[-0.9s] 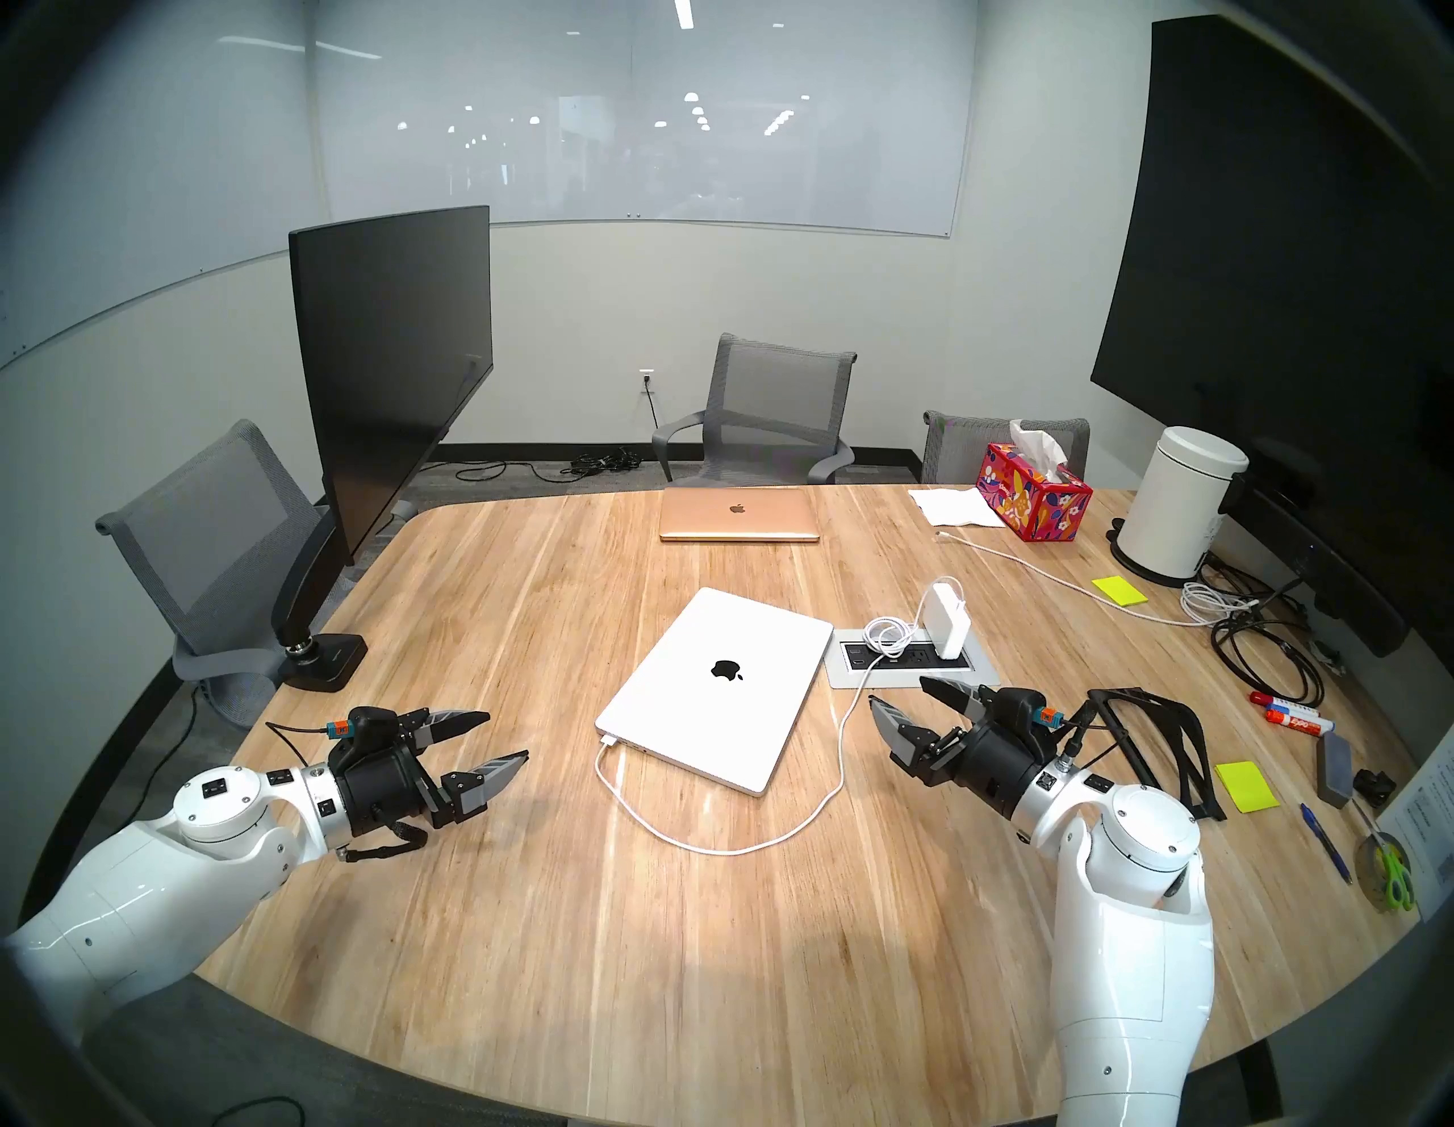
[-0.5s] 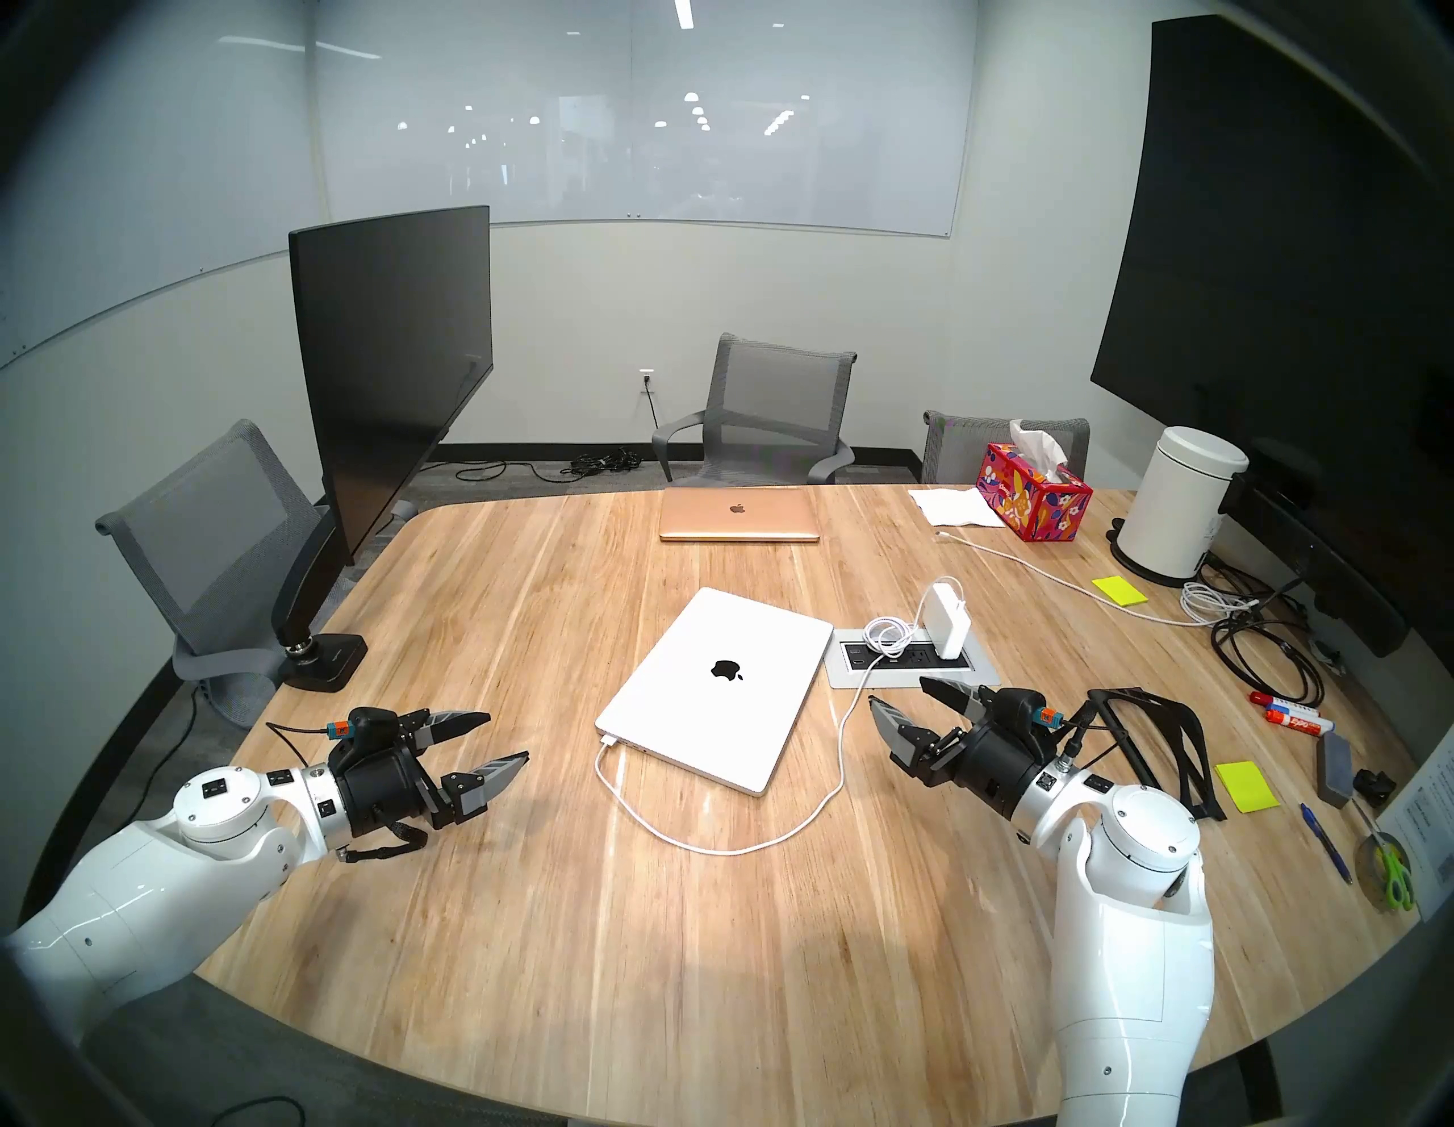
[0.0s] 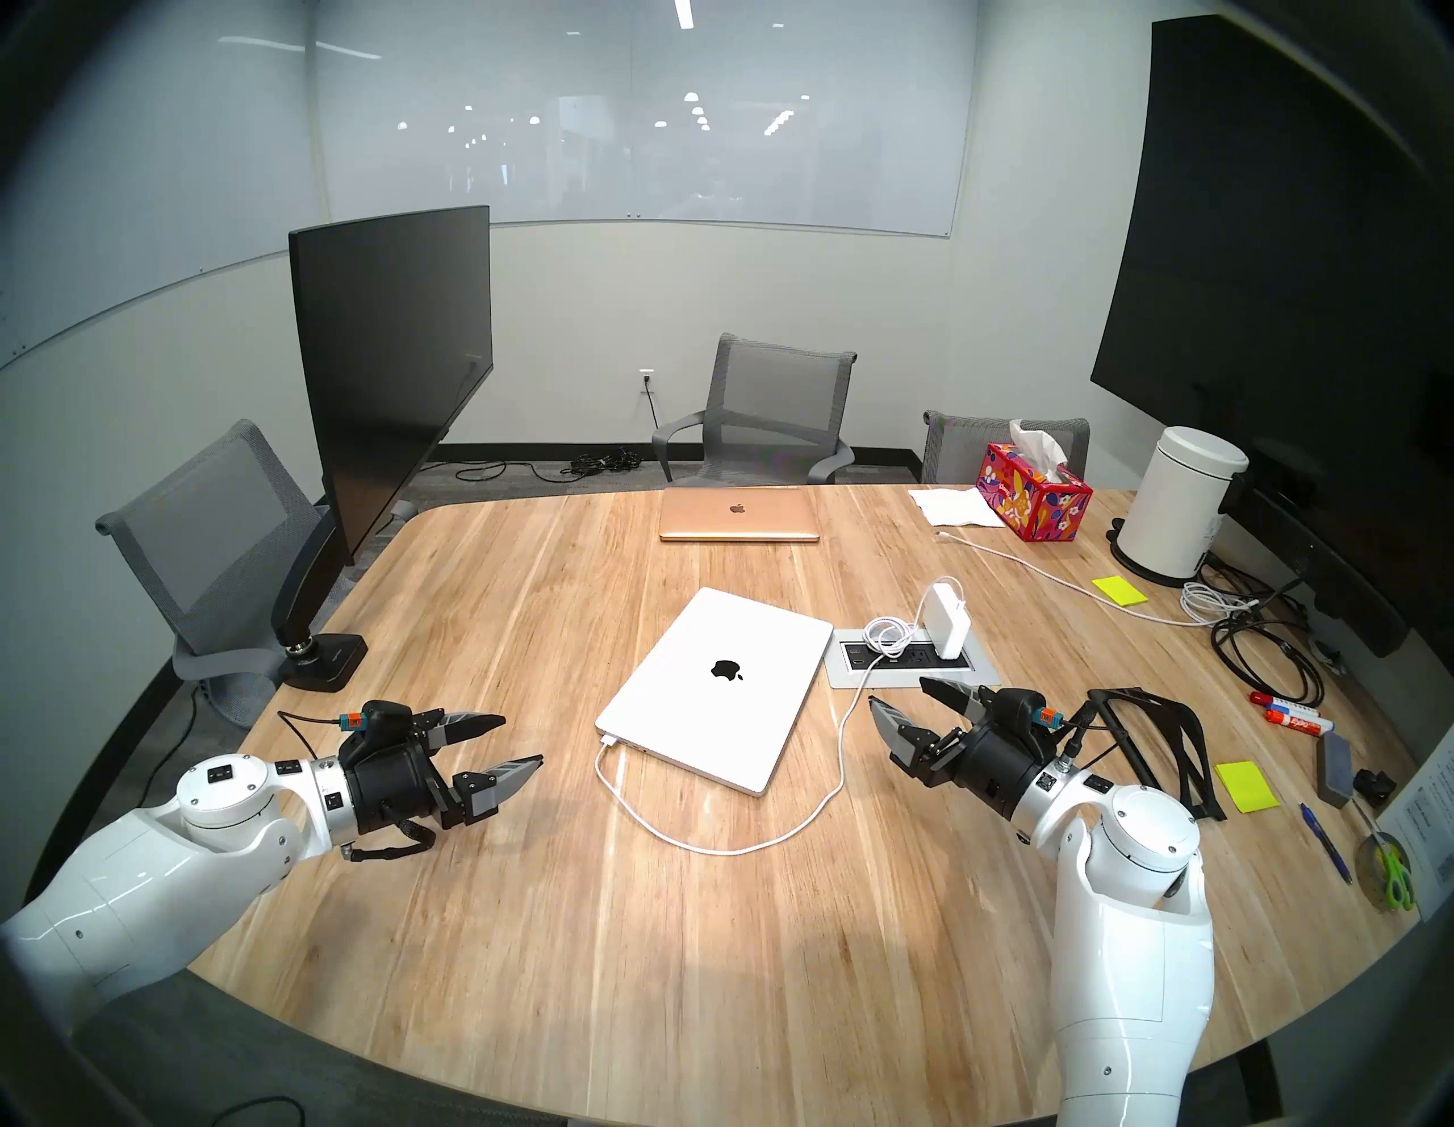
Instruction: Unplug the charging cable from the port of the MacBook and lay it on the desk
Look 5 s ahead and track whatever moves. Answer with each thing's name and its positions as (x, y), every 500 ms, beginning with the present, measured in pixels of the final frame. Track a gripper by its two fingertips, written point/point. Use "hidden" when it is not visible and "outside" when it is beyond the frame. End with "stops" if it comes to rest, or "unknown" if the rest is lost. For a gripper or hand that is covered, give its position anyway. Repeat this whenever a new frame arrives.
white charging cable: (809, 820) (809, 820) (809, 820) (809, 820) (809, 820) (809, 820) (809, 820) (804, 813) (796, 802) stops
robot's left gripper: (507, 717)/(542, 753) (557, 723)/(593, 762) (578, 729)/(620, 763) (584, 729)/(630, 754) (591, 744)/(639, 772) (586, 746)/(634, 775) (597, 754)/(629, 773) (597, 757)/(621, 772) (607, 762)/(609, 763) (606, 750)/(608, 751) (595, 746)/(597, 747)

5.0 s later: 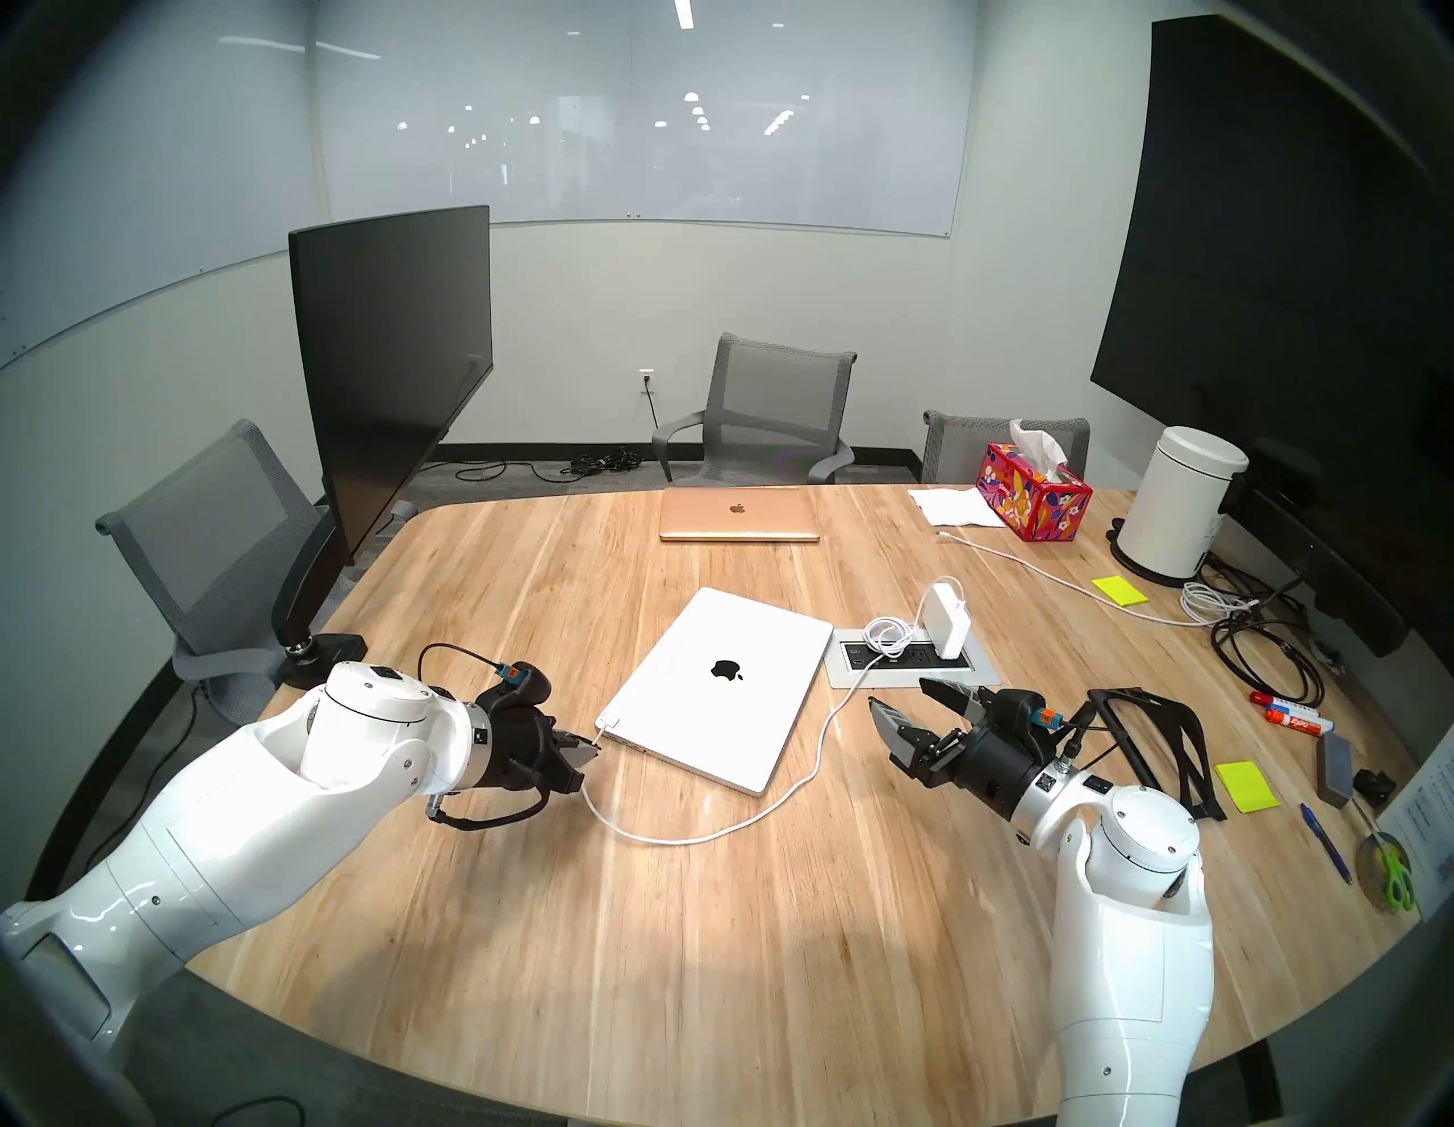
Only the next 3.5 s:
robot's left gripper: (595, 746)/(597, 747) (565, 770)/(567, 771) (547, 803)/(548, 804) (522, 797)/(565, 828) (519, 764)/(564, 794) (520, 712)/(566, 743) (522, 676)/(568, 709) (520, 651)/(566, 684)

